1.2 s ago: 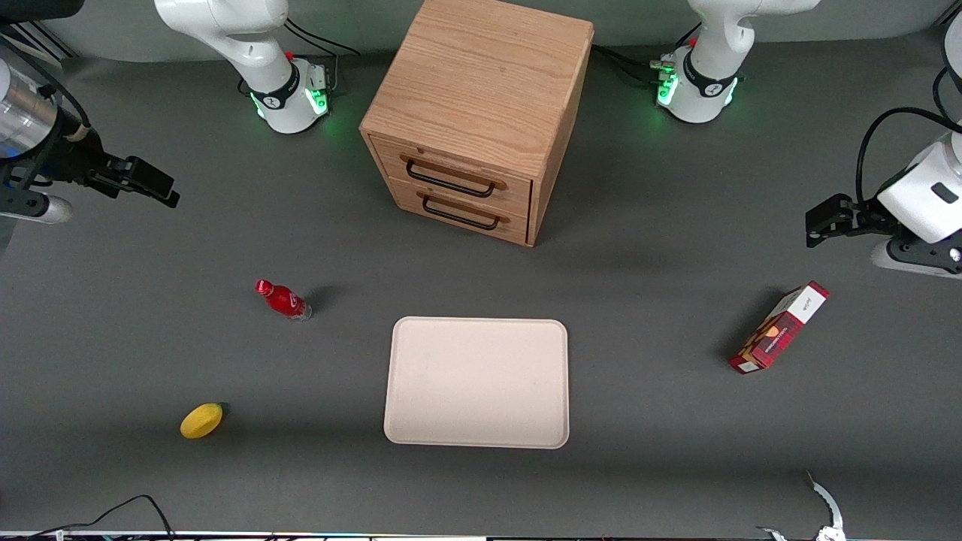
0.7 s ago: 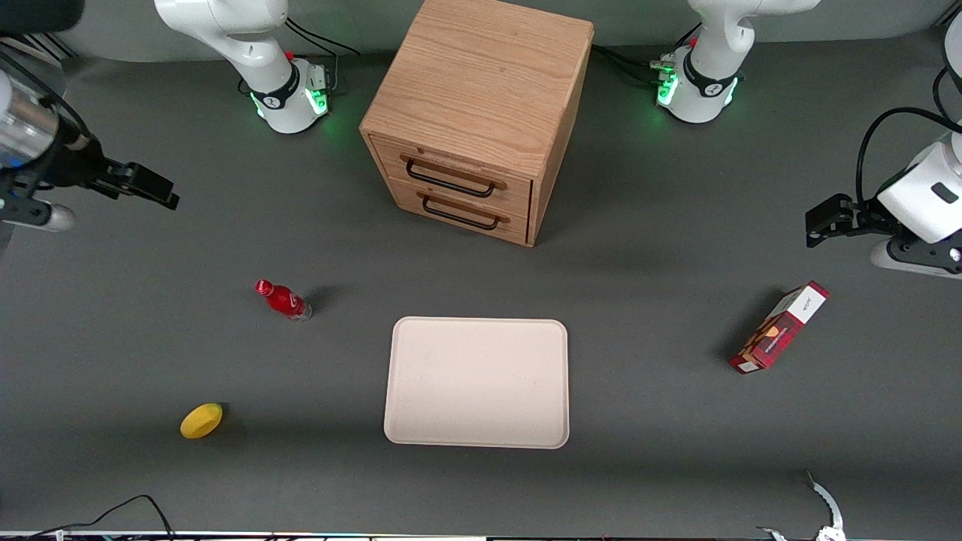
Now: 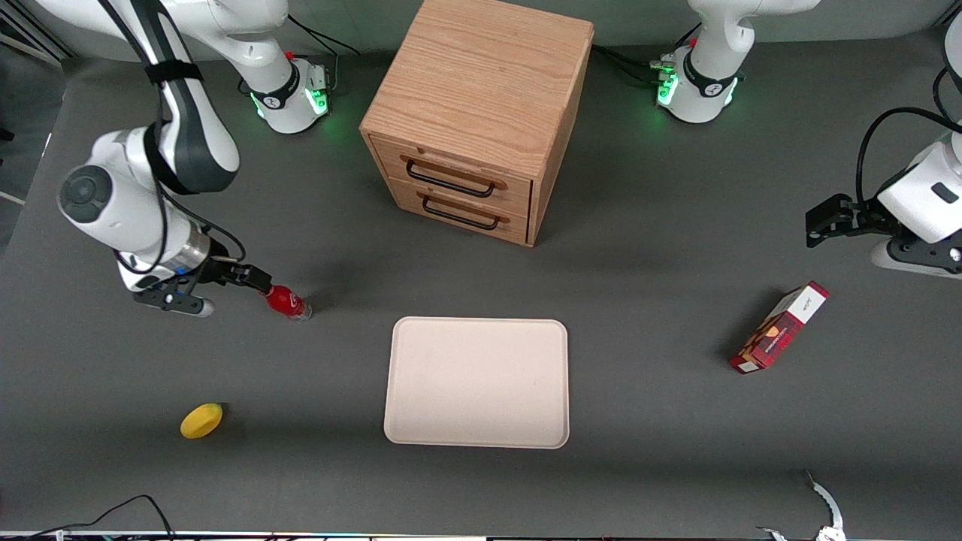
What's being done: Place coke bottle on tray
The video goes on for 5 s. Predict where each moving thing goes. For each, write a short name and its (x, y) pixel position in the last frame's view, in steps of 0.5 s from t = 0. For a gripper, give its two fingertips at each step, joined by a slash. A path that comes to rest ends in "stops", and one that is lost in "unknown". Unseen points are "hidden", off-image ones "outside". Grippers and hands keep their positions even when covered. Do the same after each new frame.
red coke bottle: (284, 301) (284, 301) (276, 299) (246, 288) (250, 302) (353, 378) (379, 393) (397, 404) stops
gripper: (226, 281)/(266, 289) (256, 287)/(285, 293) (263, 291)/(275, 294) (196, 262)/(212, 265) (214, 286)/(231, 291) (342, 372)/(354, 382) (379, 386)/(390, 396) (371, 381)/(394, 402) (272, 300)/(323, 320) (115, 197)/(179, 202) (114, 204)/(166, 208)

